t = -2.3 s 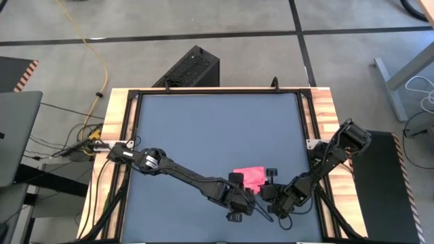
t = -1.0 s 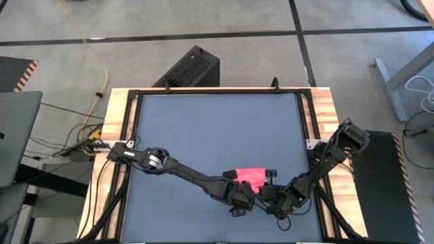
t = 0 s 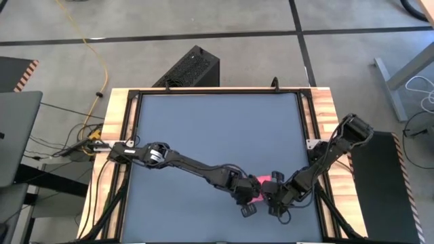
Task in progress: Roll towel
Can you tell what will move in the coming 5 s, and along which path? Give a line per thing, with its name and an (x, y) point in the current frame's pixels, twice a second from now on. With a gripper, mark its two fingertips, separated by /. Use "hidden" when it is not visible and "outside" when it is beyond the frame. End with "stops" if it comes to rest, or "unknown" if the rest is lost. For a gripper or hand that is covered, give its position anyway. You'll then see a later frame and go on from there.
robot's left gripper: (250, 201)/(250, 201) (248, 197)/(248, 197) (251, 193)/(251, 193) (248, 193)/(248, 193) (247, 197)/(247, 197) (249, 191)/(249, 191) (251, 194)/(251, 194) (253, 193)/(253, 193) (253, 193)/(253, 193) stops
robot's right gripper: (267, 198)/(268, 196) (269, 198)/(270, 196) (270, 198)/(270, 196) (267, 195)/(269, 191) (268, 195)/(271, 187) (271, 189)/(274, 182) (267, 199)/(269, 192) (273, 190)/(277, 184) (281, 175)/(285, 169) (278, 202)/(279, 194) (273, 206)/(274, 199)

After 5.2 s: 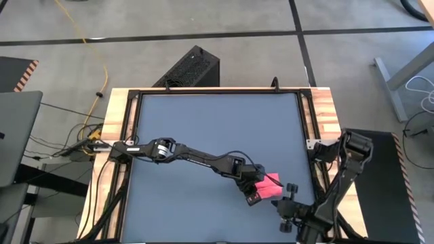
robot's left gripper: (256, 195)/(256, 195) (256, 195)/(256, 195) (256, 195)/(256, 195) (256, 195)/(256, 195) (256, 194)/(256, 194) (256, 194)/(256, 194) (258, 192)/(258, 192) (259, 191)/(259, 191) (253, 191)/(253, 191) (258, 196)/(259, 199) (257, 196)/(259, 204)
robot's right gripper: (272, 202)/(273, 201) (272, 196)/(272, 196) (273, 189)/(273, 189) (269, 193)/(269, 193) (268, 188)/(268, 188) (272, 186)/(272, 186) stops

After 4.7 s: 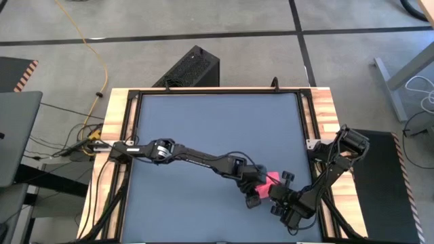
robot's left gripper: (256, 196)/(258, 202) (259, 196)/(260, 204) (261, 195)/(261, 205) (262, 195)/(263, 203) (262, 197)/(262, 197) (257, 194)/(257, 194) (255, 191)/(255, 191) (255, 190)/(255, 190) (263, 193)/(263, 193) (257, 190)/(257, 190) (253, 187)/(253, 187)

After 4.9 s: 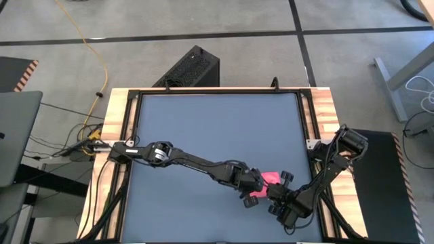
pink towel: (265, 184) (267, 186) (269, 188) (271, 189) stops
robot's left gripper: (253, 187)/(253, 187) (253, 190)/(253, 190) (261, 193)/(261, 193) (260, 194)/(260, 194) (260, 195)/(260, 195) (260, 194)/(260, 194) (260, 195)/(260, 195) (260, 196)/(260, 196) (260, 196)/(260, 196) (260, 197)/(260, 197) (268, 207)/(268, 207)
robot's right gripper: (270, 189)/(271, 189) (273, 187)/(274, 185) (273, 209)/(273, 207) (273, 209)/(275, 200) (271, 202)/(272, 194) (271, 206)/(271, 194) (273, 197)/(274, 186) (275, 199)/(276, 188) (277, 201)/(278, 190) (279, 198)/(280, 190) (279, 196)/(280, 192)

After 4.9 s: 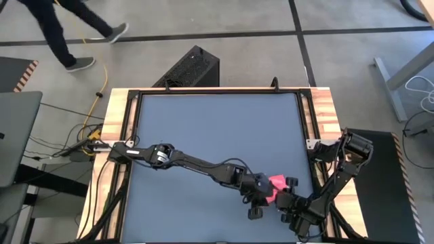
pink towel: (273, 189) (273, 189) (273, 188) (272, 189) (271, 189) (270, 189) (270, 190) (271, 191) (273, 196) (272, 202) (271, 205)
robot's left gripper: (268, 206)/(268, 206) (261, 212)/(261, 212) (270, 201)/(269, 213) (265, 195)/(266, 206) (266, 196)/(267, 206) (259, 192)/(260, 202) (256, 196)/(258, 206) (257, 201)/(257, 202) (256, 206)/(256, 206) (262, 214)/(262, 214) (257, 214)/(257, 214)
robot's right gripper: (279, 196)/(280, 191) (279, 197)/(279, 194) (278, 197)/(279, 194) (278, 199)/(279, 196) (277, 198)/(278, 195) (276, 200)/(277, 197) (275, 199)/(276, 196) (276, 199)/(277, 196) (282, 205)/(282, 202) (284, 211)/(285, 209) (284, 212)/(285, 210)

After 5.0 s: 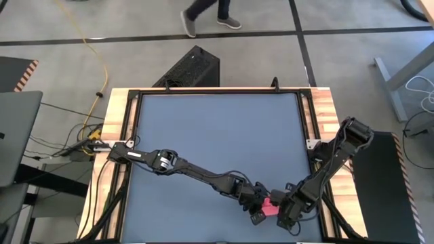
robot's right gripper: (284, 212)/(285, 210) (285, 214)/(285, 212) (284, 215)/(285, 214) (283, 210)/(283, 208) (282, 209)/(282, 207) (283, 208)/(284, 201) (284, 197)/(286, 189) (283, 206)/(281, 198) (285, 205)/(285, 201) (283, 209)/(282, 203) (279, 209)/(279, 203)

